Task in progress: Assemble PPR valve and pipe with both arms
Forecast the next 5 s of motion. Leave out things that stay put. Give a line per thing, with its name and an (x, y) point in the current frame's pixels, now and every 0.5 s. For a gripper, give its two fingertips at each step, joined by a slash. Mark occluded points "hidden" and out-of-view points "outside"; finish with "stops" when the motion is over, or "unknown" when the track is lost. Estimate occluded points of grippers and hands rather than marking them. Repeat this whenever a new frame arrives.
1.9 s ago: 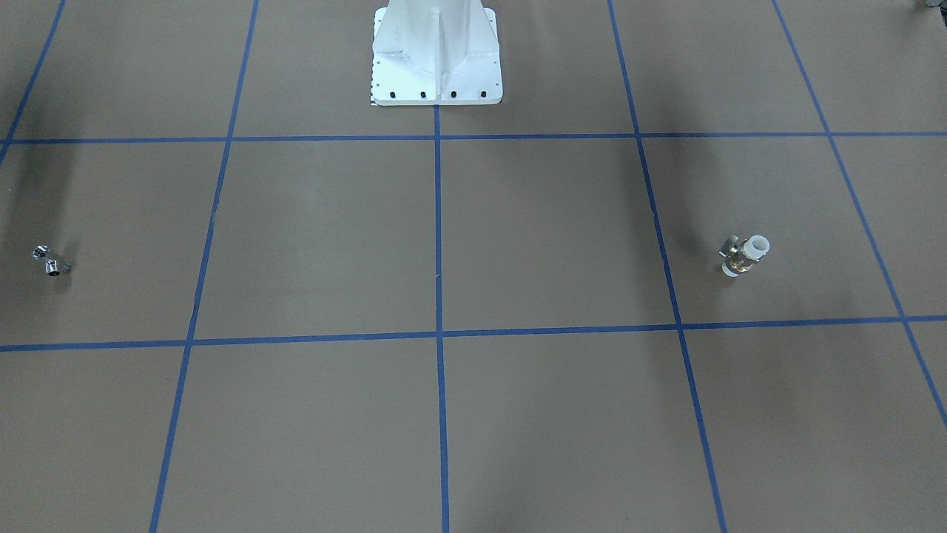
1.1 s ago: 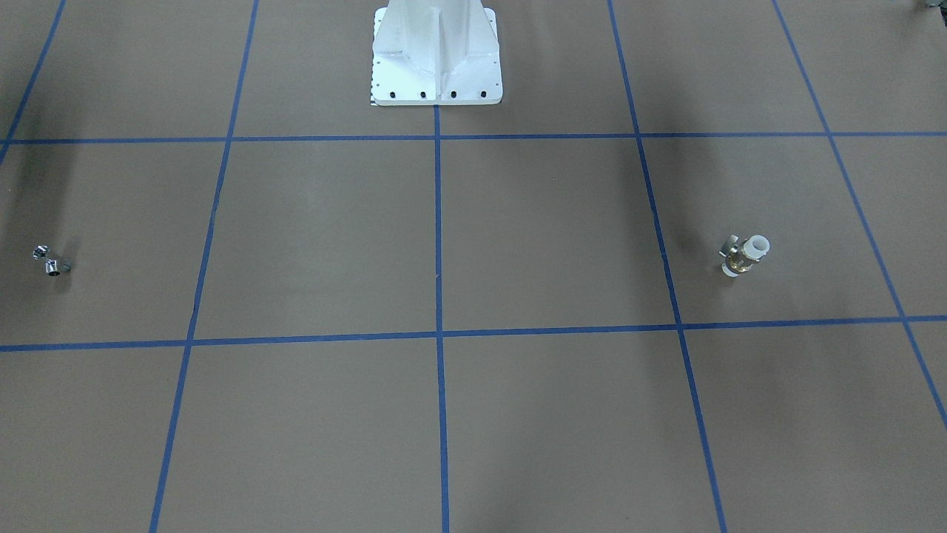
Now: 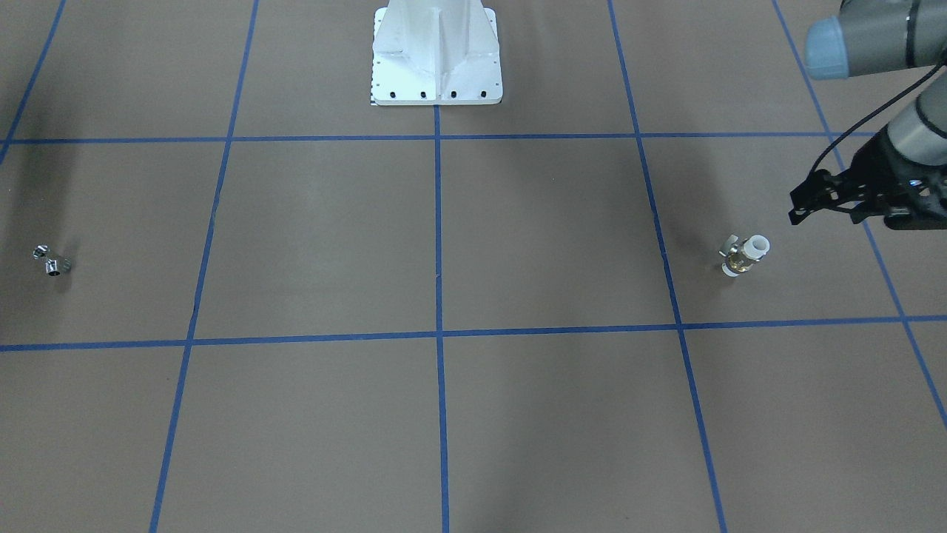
white PPR valve with brass body: (744, 256) (744, 256) (744, 256) (744, 256) (744, 256) (720, 248) (680, 235) hidden hidden hidden hidden
robot's left gripper: (857, 220)/(800, 220) (795, 247)/(741, 248) (784, 257)/(733, 258) (781, 254)/(733, 255) (768, 256)/(739, 256) (762, 248)/(738, 249) (723, 231)/(696, 233) (599, 210)/(569, 212) (476, 241)/(447, 243) (450, 271)/(423, 273) (450, 271)/(424, 272)

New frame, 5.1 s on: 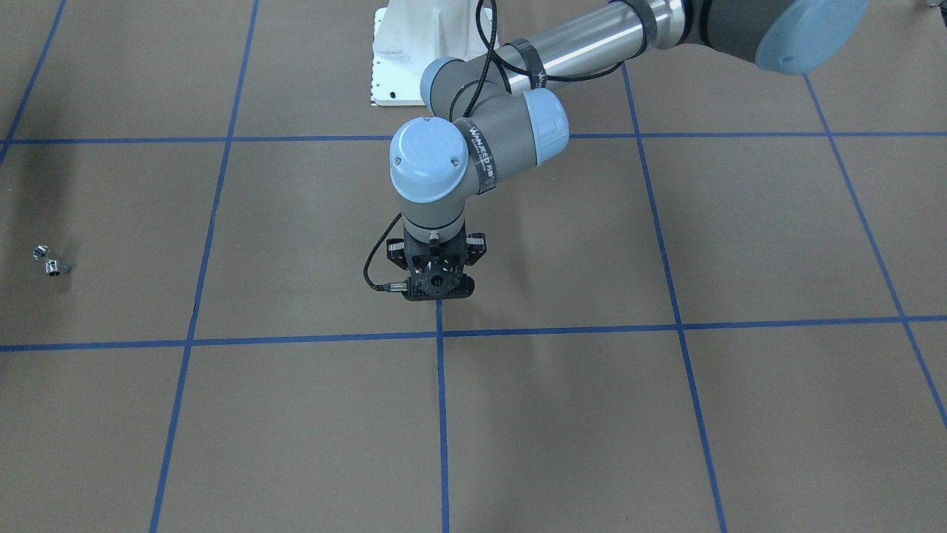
robot's left gripper: (450, 271)/(424, 272) (458, 274)/(421, 274) (470, 269)/(413, 269) (575, 239)/(511, 235) (689, 239)/(624, 230) stops
robot's right gripper: outside outside outside outside (3, 254)/outside (51, 261)/outside (57, 262)/outside (72, 259)/(21, 271) (73, 258)/(31, 268) (70, 258)/(33, 267) (63, 260)/(40, 266)

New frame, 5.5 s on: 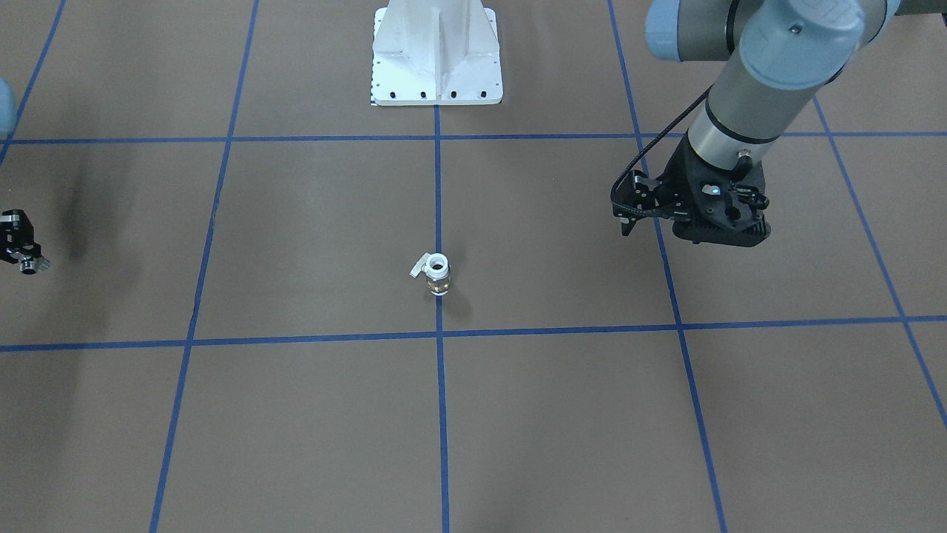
small chrome pipe fitting: (27, 259) (115, 278) (195, 296) hidden hidden hidden hidden hidden hidden hidden hidden
robot's left gripper: (692, 238)/(628, 230) (713, 243)/(648, 233) (811, 264)/(745, 251) (835, 267)/(771, 255) (837, 276)/(774, 264) stops
robot's right gripper: (40, 258)/(21, 263) (57, 281)/(35, 285) (213, 290)/(189, 293) (403, 262)/(379, 261) (439, 261)/(417, 261) (443, 264)/(423, 265) stops

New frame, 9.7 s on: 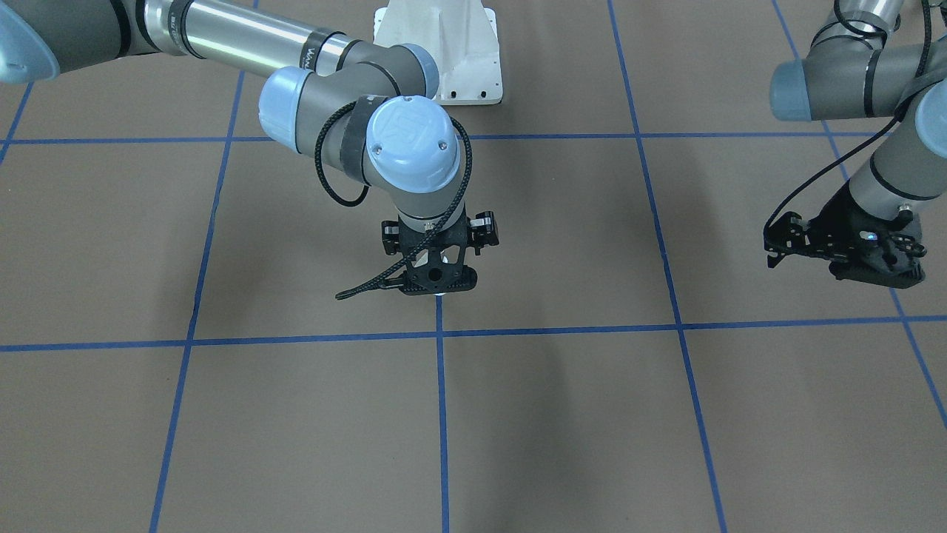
robot's left gripper: (836, 276)/(773, 264) (850, 276)/(786, 263) (945, 263)/(878, 248) outside outside outside stops
robot's right gripper: (476, 260)/(421, 264) (439, 256)/(366, 258) (192, 261)/(104, 268) outside outside outside outside outside outside outside outside

